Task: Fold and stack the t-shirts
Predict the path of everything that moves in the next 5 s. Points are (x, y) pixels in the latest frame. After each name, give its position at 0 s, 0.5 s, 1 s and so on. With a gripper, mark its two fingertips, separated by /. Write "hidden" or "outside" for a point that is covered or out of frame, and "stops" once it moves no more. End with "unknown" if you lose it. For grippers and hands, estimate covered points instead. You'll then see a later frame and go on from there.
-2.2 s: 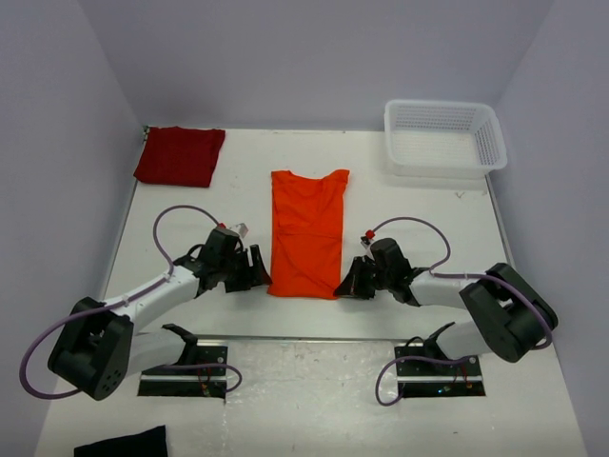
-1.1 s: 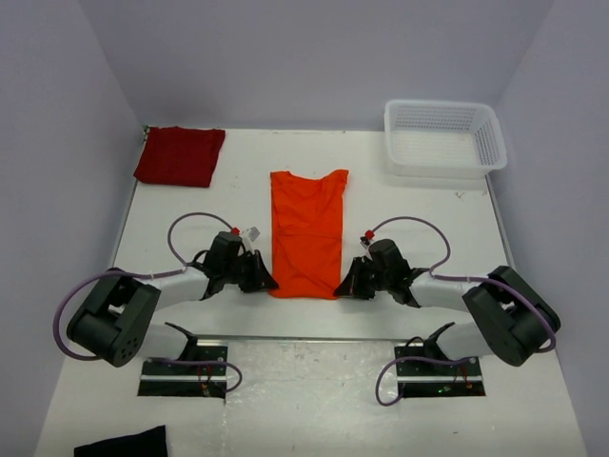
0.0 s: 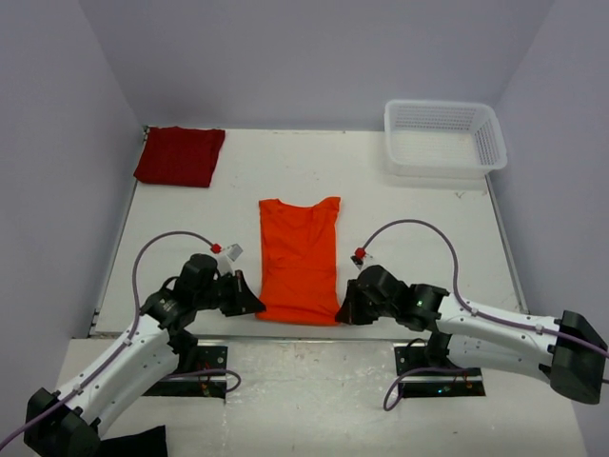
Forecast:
orange t-shirt: (299, 263) (298, 242) (298, 225) (291, 210) (290, 208) (290, 209) (290, 212) (292, 217) (295, 222) stops
robot's left gripper: (264, 307)/(264, 307) (274, 250)/(274, 250) (268, 210)/(268, 210) (249, 182)/(271, 175) (291, 174)/(291, 174) (305, 196)/(305, 196) (302, 183)/(302, 183) (275, 179)/(275, 179) (290, 164)/(290, 164) (300, 223)/(300, 223) (286, 247)/(286, 247)
robot's right gripper: (337, 317)/(337, 317) (338, 257)/(338, 257) (327, 203)/(327, 203) (318, 182)/(338, 179) (316, 184)/(316, 184) (302, 214)/(302, 214) (306, 226)/(306, 226) (310, 239)/(310, 239) (304, 225)/(304, 225) (311, 214)/(311, 214) (317, 211)/(317, 211)

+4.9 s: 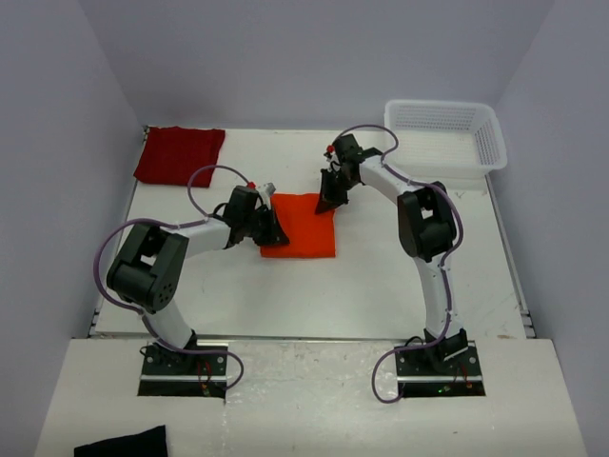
orange t-shirt: (297, 226) (292, 231) (292, 231) (292, 231) (292, 231) (292, 231) (294, 231) (306, 231) (320, 225) (269, 188) (244, 170)
robot's left gripper: (288, 241)/(288, 241) (280, 250)/(280, 250) (259, 216)/(279, 214) (231, 220)/(254, 216) (234, 222)/(259, 220) (241, 234)/(262, 229) (246, 233)/(265, 227) (295, 236)/(301, 234) (304, 232)/(304, 232) (258, 192)/(258, 192) (229, 165)/(229, 165)
robot's right gripper: (317, 213)/(317, 213) (322, 210)/(322, 210) (325, 193)/(325, 193) (329, 234)/(329, 234) (327, 252)/(327, 252) (328, 253)/(328, 253) (330, 255)/(330, 255) (337, 256)/(337, 256) (342, 260)/(342, 260) (346, 262)/(346, 262) (345, 272)/(345, 272)

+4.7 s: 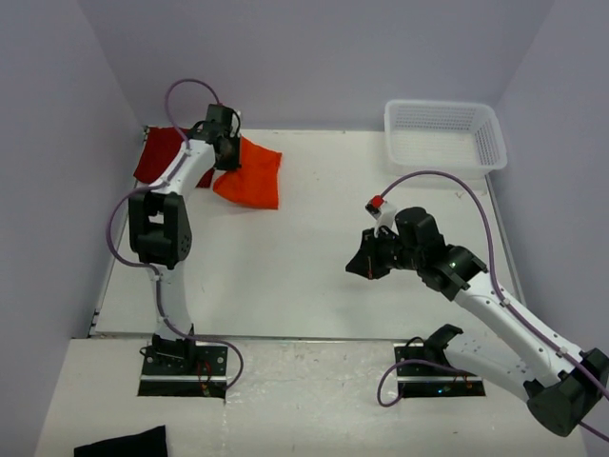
orange t-shirt: (249, 173) (240, 167) (220, 142) (206, 139) (190, 145) (184, 145) (180, 146) stops
robot's left gripper: (235, 170)/(235, 170) (228, 163)/(228, 163) (209, 134)/(209, 134) (190, 123)/(190, 123) (171, 146)/(173, 146) (136, 153)/(165, 149) (141, 98)/(147, 97) (178, 137)/(178, 137) (175, 146)/(175, 146) (158, 152)/(158, 152) (151, 155)/(151, 155)
robot's right gripper: (346, 267)/(346, 267) (344, 278)/(344, 278) (341, 285)/(341, 285) (342, 287)/(342, 287) (342, 289)/(342, 289) (328, 309)/(328, 309) (328, 305)/(328, 305) (332, 290)/(332, 290) (335, 291)/(335, 291) (337, 292)/(337, 292) (338, 294)/(338, 294)

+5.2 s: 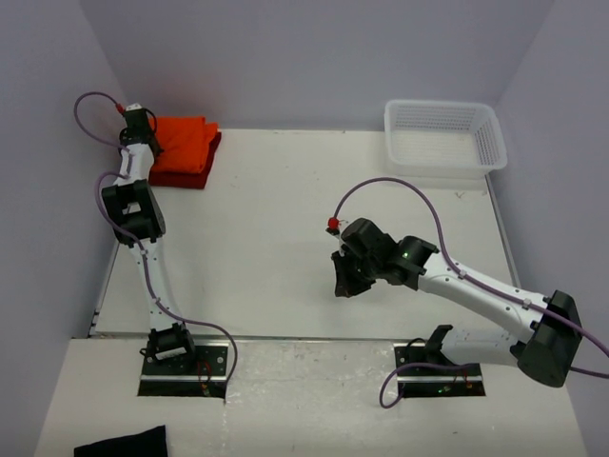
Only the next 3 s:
robot's left gripper: (150, 156)/(150, 156) (154, 134)/(154, 134) (183, 116)/(183, 116) (215, 143)/(215, 143) (222, 145)/(222, 145) (230, 102)/(230, 102) (238, 76)/(249, 78)
robot's right gripper: (336, 293)/(336, 293) (337, 293)/(337, 293) (340, 294)/(340, 294) (342, 296)/(342, 296) (340, 296)/(340, 296) (341, 291)/(343, 290) (335, 276)/(348, 268)

